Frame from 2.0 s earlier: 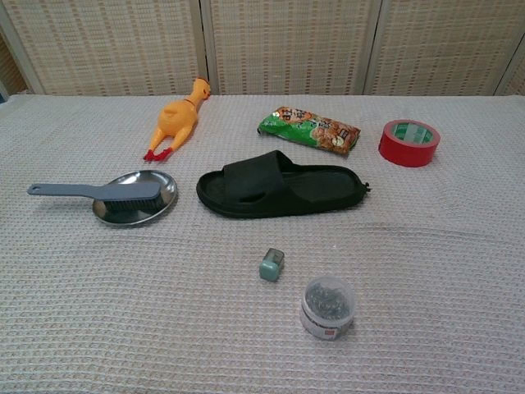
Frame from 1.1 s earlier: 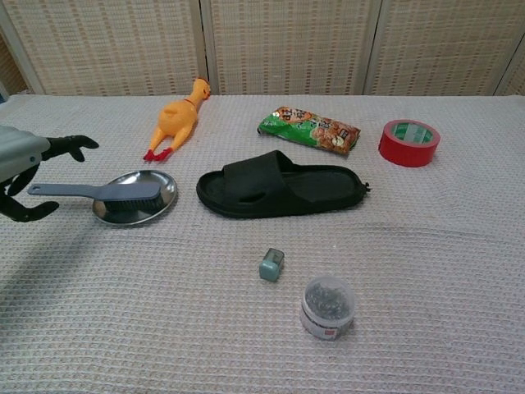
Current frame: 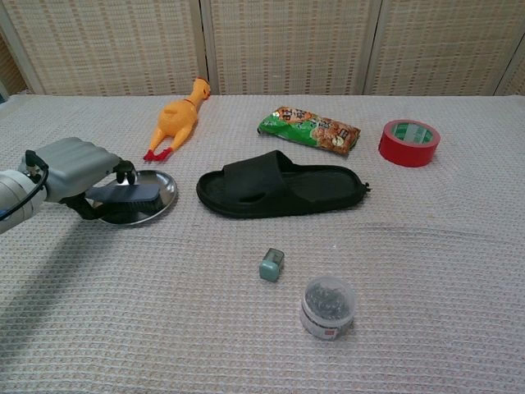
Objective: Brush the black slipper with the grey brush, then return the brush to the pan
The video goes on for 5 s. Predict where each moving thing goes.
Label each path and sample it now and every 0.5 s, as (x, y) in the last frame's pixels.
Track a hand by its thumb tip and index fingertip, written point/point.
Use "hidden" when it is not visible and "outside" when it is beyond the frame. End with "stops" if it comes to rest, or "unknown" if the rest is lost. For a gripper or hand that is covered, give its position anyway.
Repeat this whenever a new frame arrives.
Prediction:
grey brush: (102, 195) (102, 195) (104, 185) (123, 167) (147, 148) (174, 148) (210, 158) (231, 163) (223, 172) (213, 174) (212, 177)
left robot hand: (112, 208)/(132, 181) (111, 207)/(131, 182) (114, 197)/(133, 172) (131, 180)/(150, 153) (154, 160)/(172, 132) (179, 160)/(197, 131) (212, 176)/(233, 142) (230, 181)/(252, 144) (221, 192)/(246, 154) (211, 195)/(238, 157) (211, 195)/(237, 159)
right robot hand: outside outside outside outside (437, 187)/(388, 146) (384, 204)/(337, 173) (377, 208)/(330, 181) (374, 205)/(327, 180) (381, 204)/(334, 179) (385, 201)/(337, 178) (397, 194)/(344, 165)

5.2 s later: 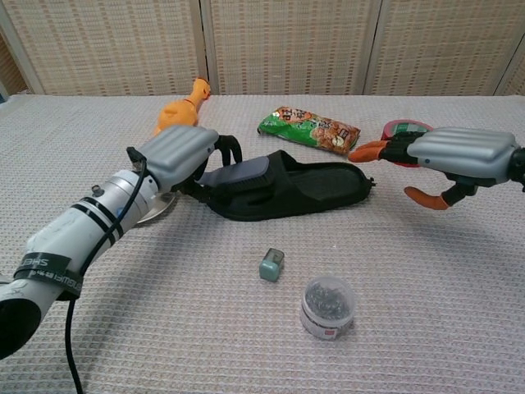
grey brush: (214, 179) (211, 179) (199, 178) (220, 178) (198, 173) (153, 174) (107, 177) (111, 177) (119, 181) (131, 181) (133, 181)
black slipper: (286, 186) (287, 186) (287, 186) (304, 185) stops
round steel pan: (135, 198) (139, 195) (144, 193) (151, 191) stops
left robot hand: (212, 196)/(239, 162) (212, 197)/(240, 163) (205, 195)/(230, 163) (227, 198)/(253, 165) (212, 189)/(233, 161) (165, 191)/(187, 163) (117, 195)/(141, 166) (121, 195)/(148, 162) (122, 198)/(156, 154) (69, 172)/(98, 105) outside
right robot hand: (405, 190)/(349, 158) (434, 187)/(378, 149) (431, 185)/(376, 148) (436, 185)/(380, 145) (437, 180)/(382, 140) (442, 159)/(387, 114) (446, 137)/(392, 87) (457, 134)/(403, 84) (461, 131)/(406, 81) outside outside

